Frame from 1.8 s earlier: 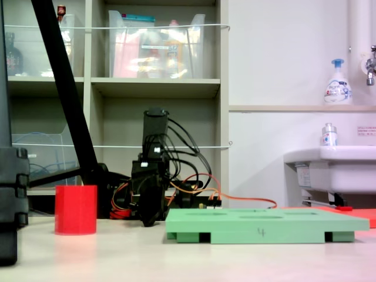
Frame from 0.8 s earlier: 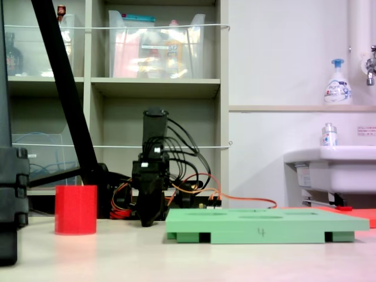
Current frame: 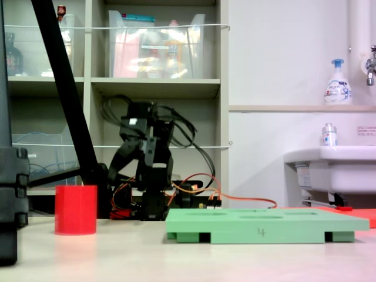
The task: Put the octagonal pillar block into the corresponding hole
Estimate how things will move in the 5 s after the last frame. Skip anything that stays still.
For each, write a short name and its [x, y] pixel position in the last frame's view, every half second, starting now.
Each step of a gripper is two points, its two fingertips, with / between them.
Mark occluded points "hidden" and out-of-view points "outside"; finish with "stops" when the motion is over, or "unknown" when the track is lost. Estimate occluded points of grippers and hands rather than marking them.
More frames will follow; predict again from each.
red octagonal pillar block: [76, 210] [76, 210] [76, 210] [76, 210] [76, 210] [77, 208] [101, 192] [129, 172] [165, 170] [200, 179] [204, 185]
black robot gripper: [110, 182]/[141, 189] [81, 132]/[126, 150] [63, 152]/[115, 172] [44, 171]/[104, 194] [37, 189]/[100, 211] [48, 196]/[101, 207] [76, 181]/[126, 189] [109, 161]/[156, 169] [146, 159]/[193, 166] [179, 170]/[226, 174] [183, 175]/[231, 181]

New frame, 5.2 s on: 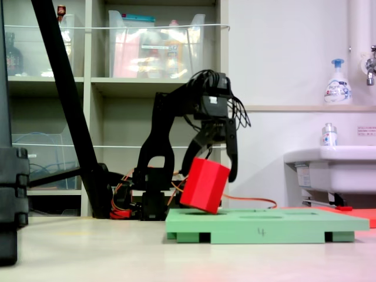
red octagonal pillar block: [205, 185] [213, 191] [212, 193] [211, 197] [211, 197] [210, 196] [209, 198] [206, 203] [205, 207] stops
black robot gripper: [184, 175]/[231, 181] [192, 182]/[239, 187] [191, 184]/[238, 190] [190, 186]/[237, 193] [189, 187]/[236, 194] [187, 188]/[235, 193] [181, 185]/[232, 194] [168, 176]/[228, 197] [163, 148]/[225, 175] [157, 115]/[206, 141] [137, 115]/[160, 148]

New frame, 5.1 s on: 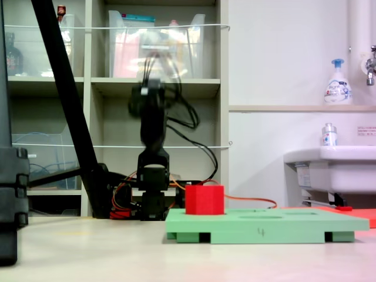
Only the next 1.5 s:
black robot gripper: [133, 115]/[150, 149] [143, 217]/[148, 219] [145, 226]/[147, 225] [145, 226]/[147, 225]

